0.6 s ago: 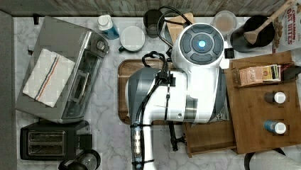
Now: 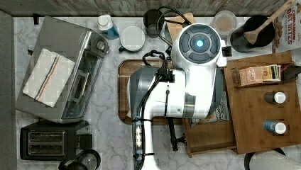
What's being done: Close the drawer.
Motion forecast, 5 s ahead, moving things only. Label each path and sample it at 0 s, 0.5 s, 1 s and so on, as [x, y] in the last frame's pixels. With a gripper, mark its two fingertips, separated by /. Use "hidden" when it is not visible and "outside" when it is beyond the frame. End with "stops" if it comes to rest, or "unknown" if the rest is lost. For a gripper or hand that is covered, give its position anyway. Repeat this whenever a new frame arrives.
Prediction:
wooden drawer with black handle: [206, 111] [206, 111] [206, 111] [206, 111] [206, 111] [206, 111] [206, 111] [209, 111] [212, 110] [217, 109] [238, 106]
small bag of potato chips: [207, 109] [207, 109] [207, 109] [207, 109] [207, 109] [207, 109] [207, 109] [210, 109] [212, 109] [218, 108] hidden
robot gripper: [184, 62]/[185, 65] [178, 78]/[179, 81] [171, 95]/[173, 97] [161, 105]/[163, 107] [149, 112]/[151, 114] [154, 110]/[157, 112] [160, 108]/[162, 109] [165, 108]/[168, 110] [171, 108]/[173, 110] [178, 109]/[181, 111] [201, 109]/[203, 111]

